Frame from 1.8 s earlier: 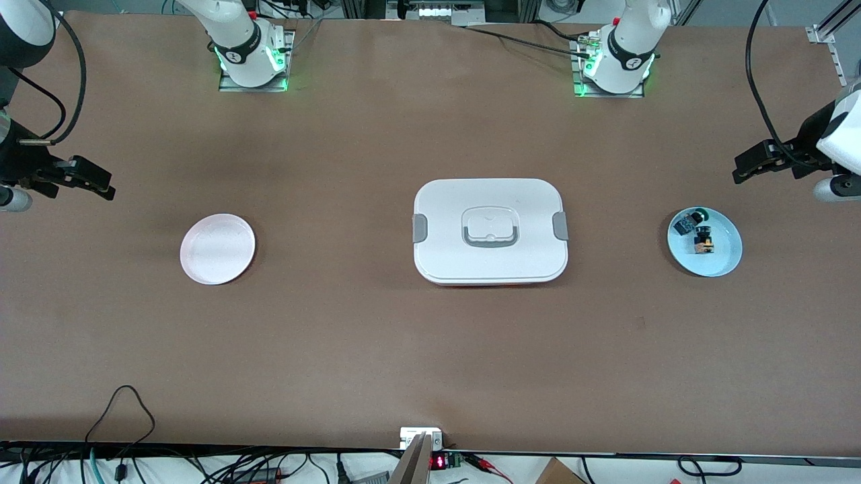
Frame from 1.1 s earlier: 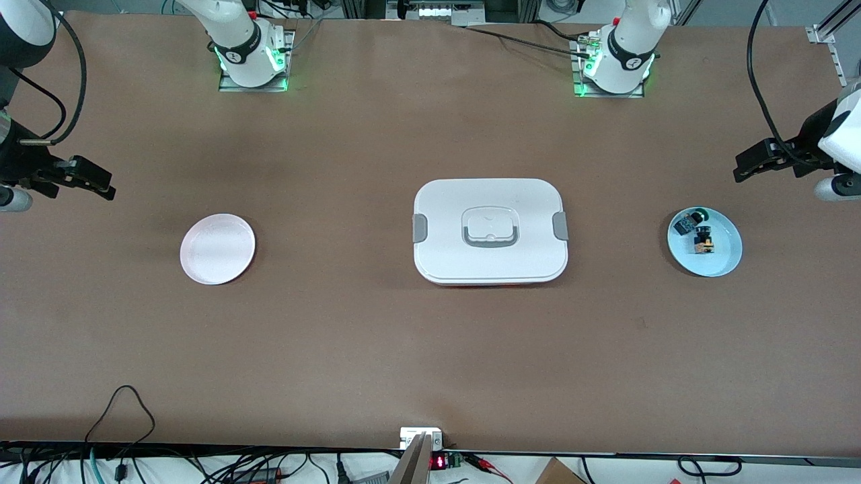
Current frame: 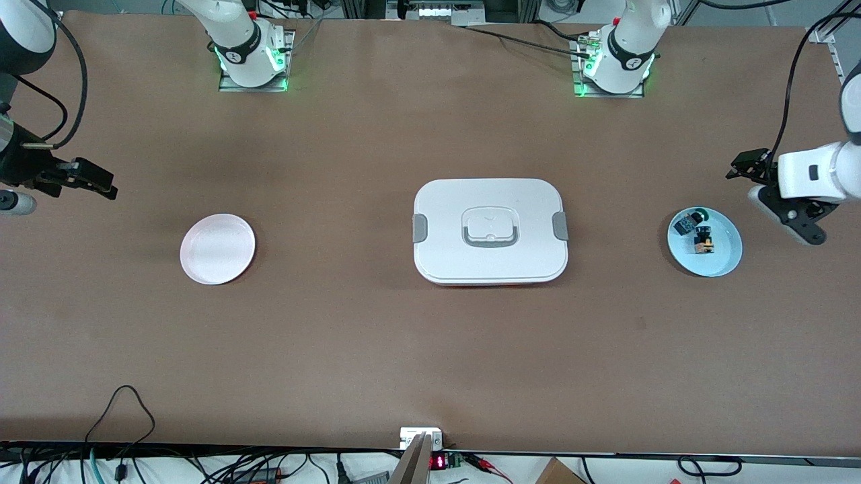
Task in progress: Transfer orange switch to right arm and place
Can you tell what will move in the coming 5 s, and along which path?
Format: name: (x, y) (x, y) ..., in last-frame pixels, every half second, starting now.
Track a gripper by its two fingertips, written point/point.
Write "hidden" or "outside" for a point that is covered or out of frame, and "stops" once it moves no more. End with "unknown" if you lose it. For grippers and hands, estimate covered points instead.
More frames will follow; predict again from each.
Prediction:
orange and black switch: (704, 241) (704, 241) (704, 241) (704, 241) (704, 241) (704, 241) (704, 241) (704, 241) (705, 241) (706, 242) (656, 233)
robot's left gripper: (730, 175)/(765, 205) (733, 198)/(747, 236) (725, 216)/(730, 254) (714, 225)/(714, 260) (705, 225)/(706, 258) (702, 224)/(703, 258) (698, 227)/(699, 256) (698, 230)/(698, 255) (699, 231)/(699, 256) (700, 230)/(699, 258) (665, 219)/(665, 250)
robot's right gripper: (61, 193)/(112, 195) (66, 195)/(117, 197) (68, 192)/(118, 195) (75, 185)/(124, 187) (88, 185)/(134, 185) (127, 192)/(167, 190) (147, 185)/(184, 182) (184, 178)/(214, 173) (225, 184)/(246, 177) (274, 184)/(287, 176) (299, 195)/(282, 181)

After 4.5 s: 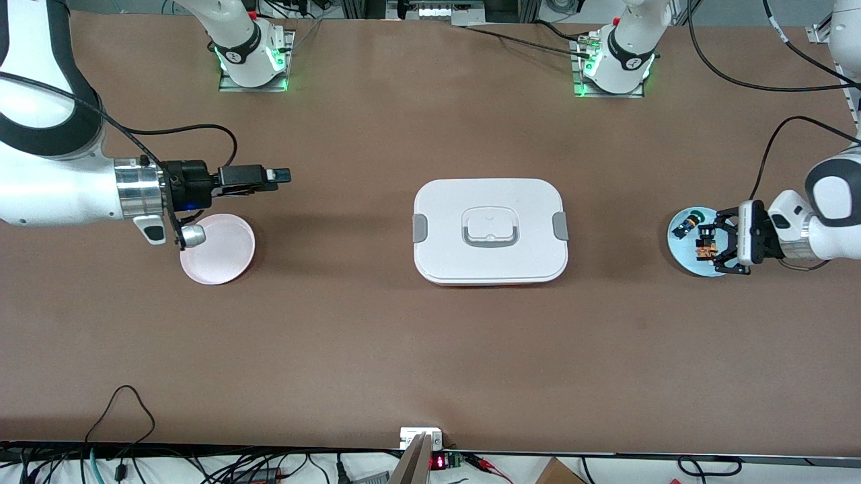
orange and black switch: (706, 242) (651, 232) (595, 222) (540, 211) (507, 216) (475, 220) (455, 223) (453, 221) stops
robot's left gripper: (699, 230)/(698, 258) (663, 218)/(662, 250) (617, 205)/(612, 241) (540, 188)/(533, 228) (464, 191)/(459, 234) (455, 198)/(450, 241) (455, 201)/(450, 243) (451, 199)/(446, 240) stops
robot's right gripper: (279, 184)/(290, 175) (301, 198)/(283, 183) (388, 214)/(378, 197) (409, 211)/(404, 194) (429, 199)/(428, 182) (442, 196)/(443, 178) (445, 202)/(445, 184) (449, 215)/(451, 199) (451, 220)/(452, 204) (451, 222)/(452, 212) (450, 224)/(450, 218)

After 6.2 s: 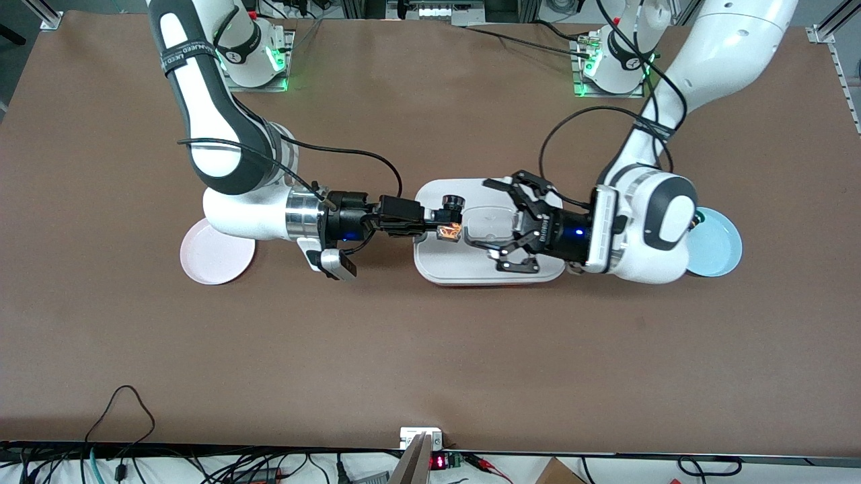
orange and black switch: (449, 219) (439, 226) (378, 224) (321, 215) (257, 229) (192, 243) (205, 250) (214, 248) stops
robot's left gripper: (485, 184)/(475, 241) (603, 206)/(594, 262) (660, 190)/(648, 244) (688, 169)/(676, 222) (726, 123)/(730, 179) (733, 171)/(771, 214) (760, 210)/(814, 244) (746, 198)/(804, 202) stops
robot's right gripper: (450, 224)/(450, 218) (440, 230)/(441, 223) (377, 231)/(378, 222) (317, 221)/(320, 210) (248, 222)/(254, 209) (188, 248)/(194, 234) (201, 259)/(204, 245) (213, 254)/(216, 242) (210, 255)/(213, 240) (193, 265)/(207, 231) (172, 255)/(203, 228)

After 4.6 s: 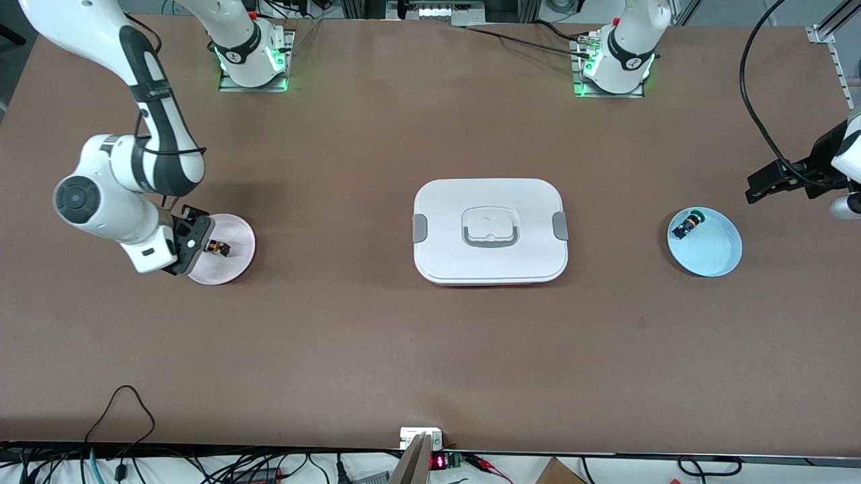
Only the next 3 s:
robot's right gripper: (188, 263)/(206, 230) (171, 249)/(204, 225) (157, 195)/(196, 184) (81, 195)/(136, 192) (27, 208)/(81, 211) (52, 203)/(101, 208) (48, 187)/(98, 191)

